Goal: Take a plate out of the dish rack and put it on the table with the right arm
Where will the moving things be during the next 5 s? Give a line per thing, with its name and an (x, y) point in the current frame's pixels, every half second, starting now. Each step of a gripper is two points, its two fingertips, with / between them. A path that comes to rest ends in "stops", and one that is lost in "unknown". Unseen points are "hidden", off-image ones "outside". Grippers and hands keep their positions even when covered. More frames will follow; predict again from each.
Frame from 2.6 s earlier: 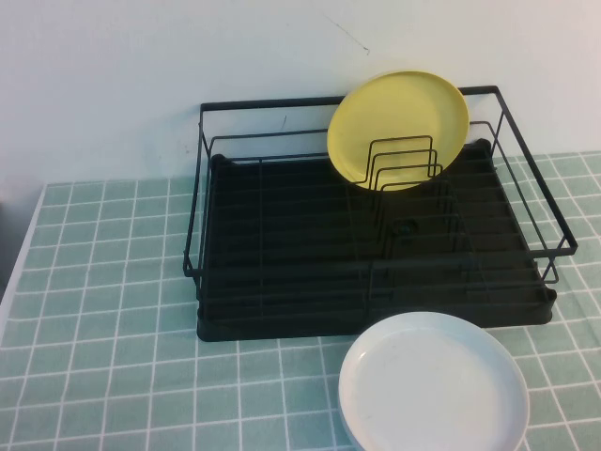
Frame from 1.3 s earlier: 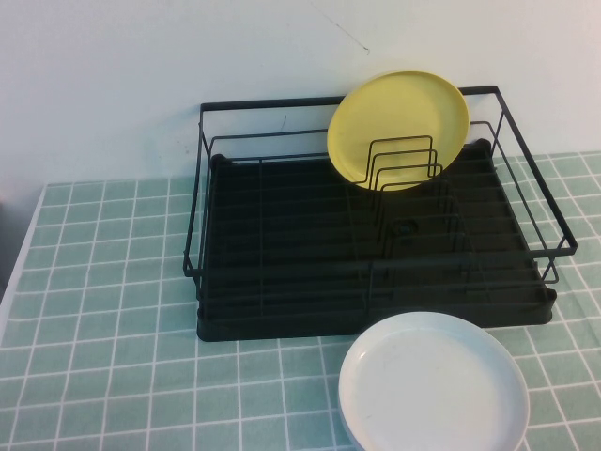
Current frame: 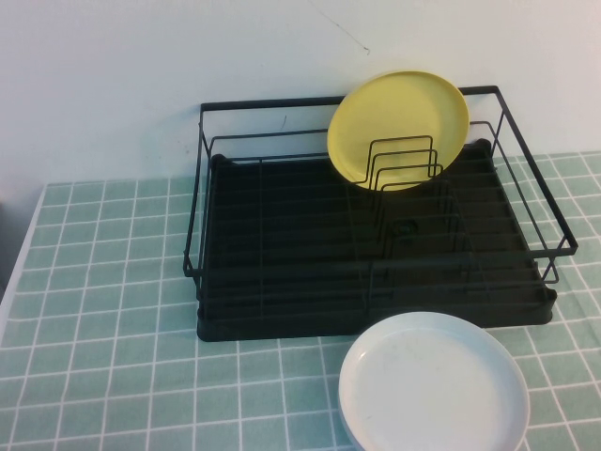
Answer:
yellow plate: (398, 131) (398, 131) (398, 131) (398, 131) (398, 130) (398, 130) (399, 109) (399, 88) (402, 45) (447, 68) (496, 228)
robot's right gripper: outside outside outside outside (576, 73)/(577, 72) (455, 109)/(478, 74) (435, 111)/(457, 81) (451, 90)/(452, 89) outside outside (572, 250)/(573, 249)

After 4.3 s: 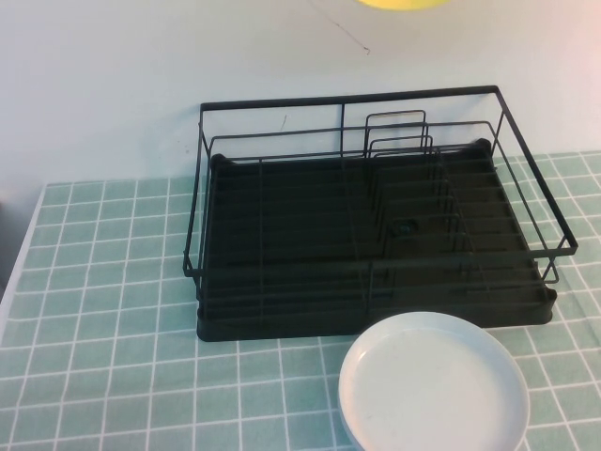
yellow plate: (406, 0) (509, 169) (477, 317) (451, 381) (433, 386) stops
robot's right gripper: outside outside (559, 338)/(560, 337) (525, 340)/(539, 335) (538, 281)/(544, 278) outside outside outside outside outside outside

